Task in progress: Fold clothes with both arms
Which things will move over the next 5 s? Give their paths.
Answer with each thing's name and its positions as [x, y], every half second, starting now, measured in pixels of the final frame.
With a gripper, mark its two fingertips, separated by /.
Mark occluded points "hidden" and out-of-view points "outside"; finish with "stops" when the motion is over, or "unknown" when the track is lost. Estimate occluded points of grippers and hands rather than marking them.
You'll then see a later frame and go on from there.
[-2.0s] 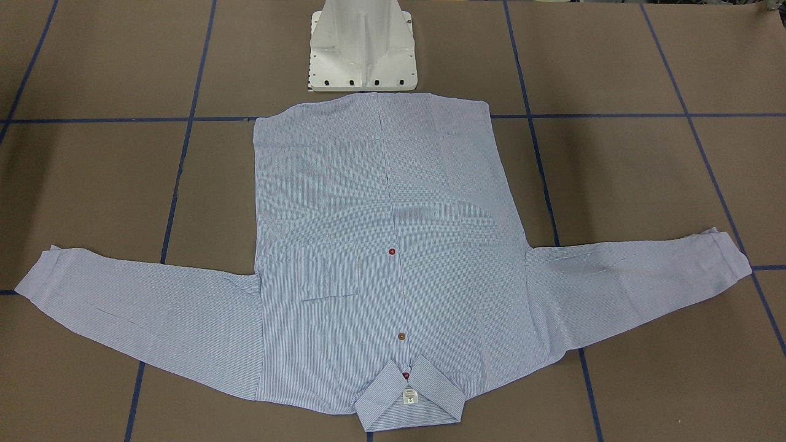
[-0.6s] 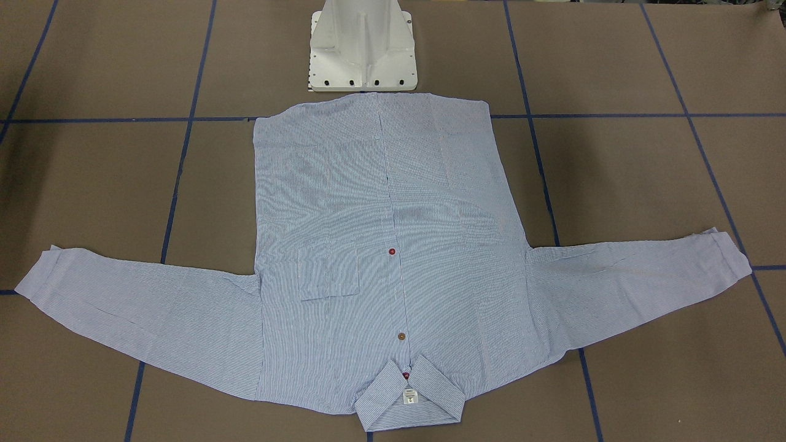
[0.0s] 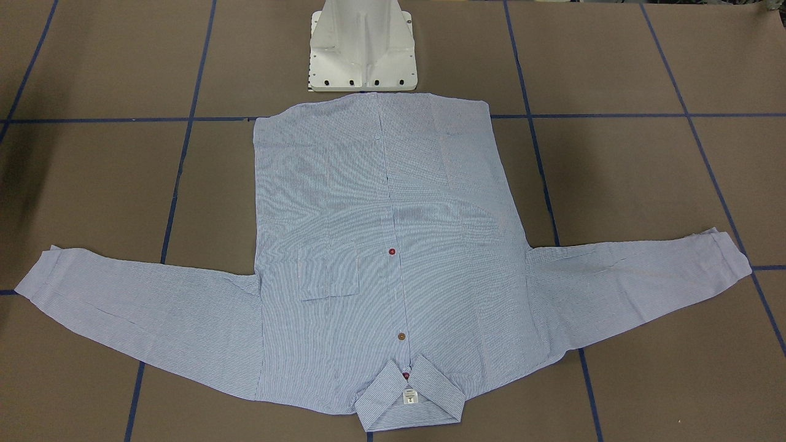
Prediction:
light blue striped shirt: [387, 262] [387, 262] [387, 262] [387, 262] [387, 262] [387, 262] [387, 262] [386, 262] [386, 262] [389, 262] [409, 263]
robot's right gripper: outside [27, 245]/outside [50, 248]/[13, 251] [55, 250]/[22, 252] [56, 251]/[29, 253] [61, 251]/[38, 252] [61, 250]/[41, 251] [49, 252]/[47, 252] [32, 252]/[32, 252] [58, 251]/[57, 251] [194, 275]/[193, 275]

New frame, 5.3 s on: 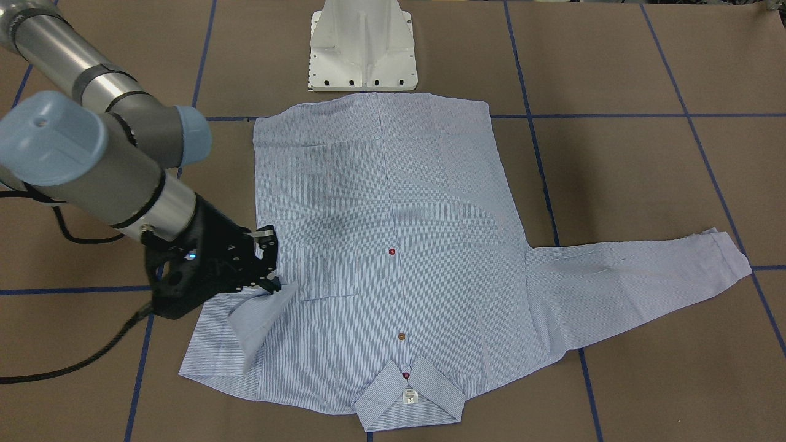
robot's left gripper: outside outside outside outside outside outside outside outside outside/[754, 245] [771, 241]/[740, 248] [754, 244]/[728, 250]
robot's right gripper: [269, 285]/[269, 285] [405, 284]/[405, 284] [467, 272]/[467, 272] [470, 276]/[469, 277] [473, 275]/[472, 275] [504, 250]/[487, 261] [517, 231]/[477, 252] [469, 223]/[423, 240] [327, 217]/[272, 229] [221, 227]/[159, 235] [162, 231]/[96, 244]

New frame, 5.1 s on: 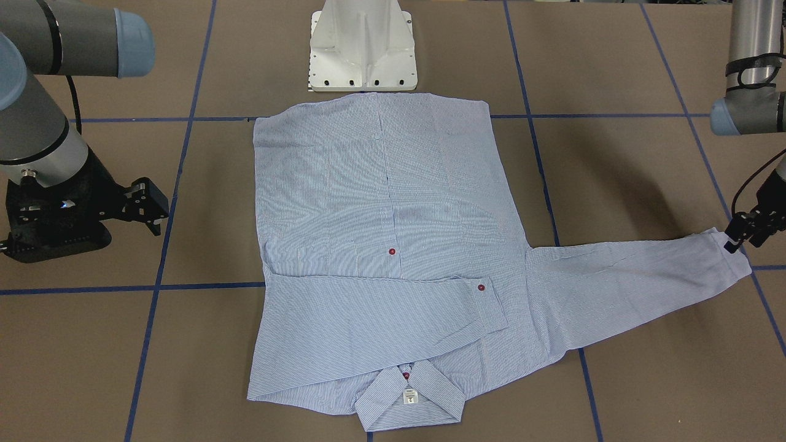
robot's left gripper: [752, 245]/[727, 250] [746, 246]/[727, 251] [744, 247]/[726, 251] [742, 247]/[726, 251] [739, 248]/[725, 251] [735, 248]/[725, 251] [728, 250]/[728, 250] [722, 251]/[722, 251] [710, 246]/[710, 246] [677, 255]/[677, 255] [557, 276]/[557, 276]
robot's right gripper: [157, 231]/[91, 244] [152, 230]/[86, 244] [152, 230]/[86, 243] [152, 230]/[87, 243] [152, 230]/[86, 243] [151, 231]/[85, 244] [151, 231]/[85, 244] [149, 230]/[84, 243] [122, 232]/[55, 247] [73, 232]/[4, 249] [38, 227]/outside

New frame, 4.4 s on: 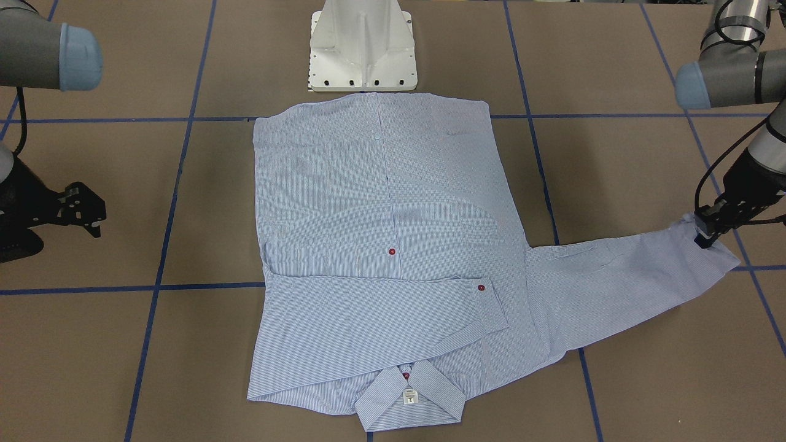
light blue striped shirt: [430, 259] [418, 259] [406, 258] [395, 258] stops
robot's left gripper: [688, 251]/[688, 251] [583, 272]/[582, 272] [474, 275]/[474, 275] [420, 261]/[419, 261] [384, 260]/[384, 260] [341, 265]/[341, 265] [308, 241]/[306, 242] [314, 228]/[281, 231] [375, 221]/[337, 224] [455, 183]/[415, 183] [512, 151]/[473, 150]
robot's right gripper: [80, 232]/[12, 249] [46, 228]/outside [20, 227]/outside [8, 229]/outside [1, 232]/outside outside outside [5, 233]/outside [27, 229]/outside [97, 209]/[47, 220] [155, 191]/[109, 199]

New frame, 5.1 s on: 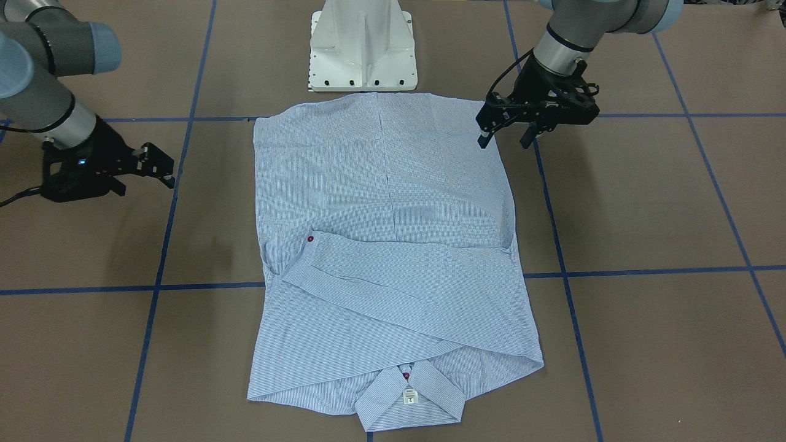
robot's left gripper: [521, 147]/[482, 147] [534, 140]/[494, 137] [534, 138]/[494, 134] [526, 130]/[486, 122] stops
robot's right gripper: [172, 185]/[127, 192] [225, 162]/[183, 166] [254, 147]/[213, 152] [273, 137]/[234, 142] [278, 131]/[240, 136] [280, 125]/[242, 128] [279, 123]/[246, 125] [276, 122]/[250, 124] [273, 122]/[250, 123] [269, 120]/[252, 121] [267, 120]/[254, 121]

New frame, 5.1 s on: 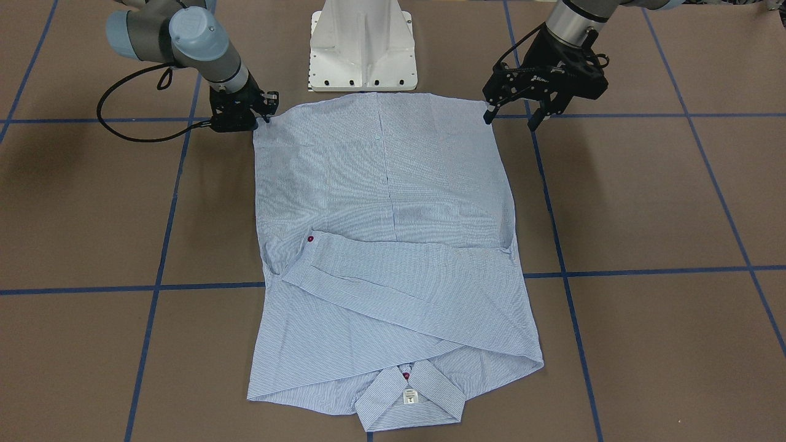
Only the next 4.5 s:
robot's left gripper: [528, 130]/[487, 123] [528, 130]/[487, 123] [529, 131]/[489, 125] [529, 133]/[490, 131] [494, 103]/[460, 106] [484, 91]/[453, 99] [488, 98]/[459, 106] [495, 102]/[470, 110] stops
robot's right gripper: [267, 120]/[254, 121] [264, 120]/[257, 121] [263, 117]/[263, 117] [269, 110]/[268, 110] stops

